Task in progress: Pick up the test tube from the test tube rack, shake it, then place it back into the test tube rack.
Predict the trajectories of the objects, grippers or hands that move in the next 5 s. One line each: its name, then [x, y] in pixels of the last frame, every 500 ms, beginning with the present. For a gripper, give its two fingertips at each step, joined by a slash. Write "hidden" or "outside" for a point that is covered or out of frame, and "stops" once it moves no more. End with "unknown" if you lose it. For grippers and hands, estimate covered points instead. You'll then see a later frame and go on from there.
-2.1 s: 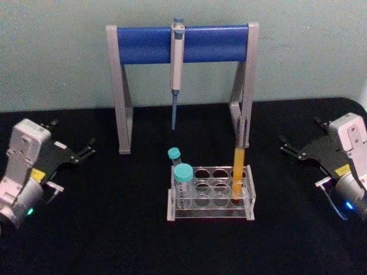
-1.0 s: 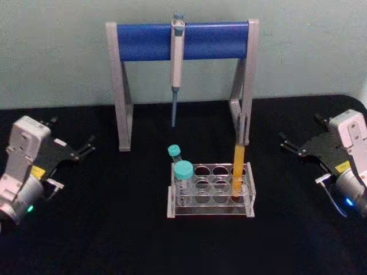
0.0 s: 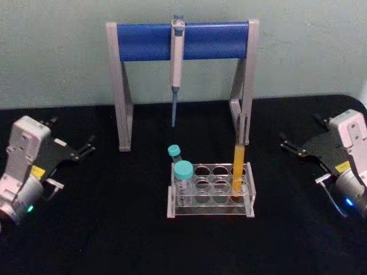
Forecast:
robot's right gripper: [285, 140]/[318, 122] [285, 140]/[318, 122] [285, 141]/[318, 122] [280, 158]/[312, 139] [263, 172]/[291, 155] [239, 167]/[266, 151] [227, 159]/[253, 144] [225, 158]/[252, 143] [228, 156]/[248, 145] [235, 153]/[243, 148] [236, 152]/[242, 149]

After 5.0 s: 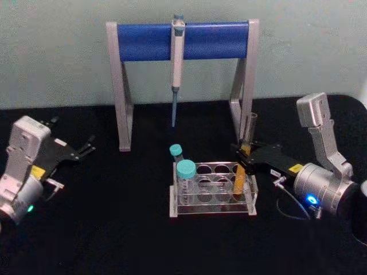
glass test tube with orange liquid: [244, 154] [243, 155] [245, 149] [246, 138] [239, 125] [234, 120] [240, 121] [233, 137] [235, 126] [240, 109] [246, 126]
robot's right gripper: [236, 152]/[242, 149] [234, 153]/[240, 149] [234, 152]/[240, 148] [237, 136]/[244, 131] [228, 122]/[235, 117] [215, 116]/[222, 110] [237, 115]/[244, 111] [227, 137]/[234, 131] [209, 122]/[215, 117] [231, 109]/[238, 104] [242, 124]/[249, 119]

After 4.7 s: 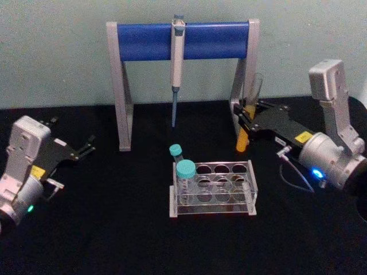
glass test tube with orange liquid: [249, 112] [244, 135] [219, 132] [227, 114] [250, 115] [240, 137] [216, 128] [231, 111] [235, 111] stops
robot's right gripper: [239, 112]/[246, 108] [233, 134]/[240, 129] [208, 133]/[215, 127] [216, 114]/[223, 109] [240, 115]/[247, 110] [229, 133]/[236, 128] [205, 126]/[212, 121] [220, 108]/[227, 103] [227, 108]/[234, 103] stops

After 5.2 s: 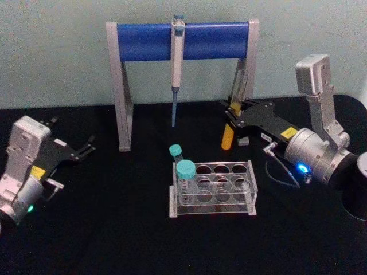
glass test tube with orange liquid: [235, 109] [240, 120] [245, 130] [247, 138] [247, 142] [246, 146] [244, 152] [243, 156] [241, 158] [240, 154] [237, 154]
robot's right gripper: [225, 109]/[232, 105] [231, 116]/[238, 111] [237, 132]/[244, 126] [238, 133]/[245, 128] [236, 135]/[243, 130] [236, 141]/[242, 137] [235, 147]/[242, 143] [234, 153]/[240, 148] [233, 155]/[239, 151] [231, 156]/[240, 150] [224, 160]/[246, 146]

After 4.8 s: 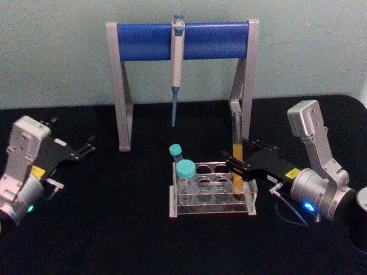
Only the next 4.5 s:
robot's right gripper: [227, 159]/[244, 147] [222, 162]/[249, 144] [237, 167]/[265, 149] [264, 160]/[297, 145] [264, 169]/[296, 156] [260, 176]/[292, 163] stops

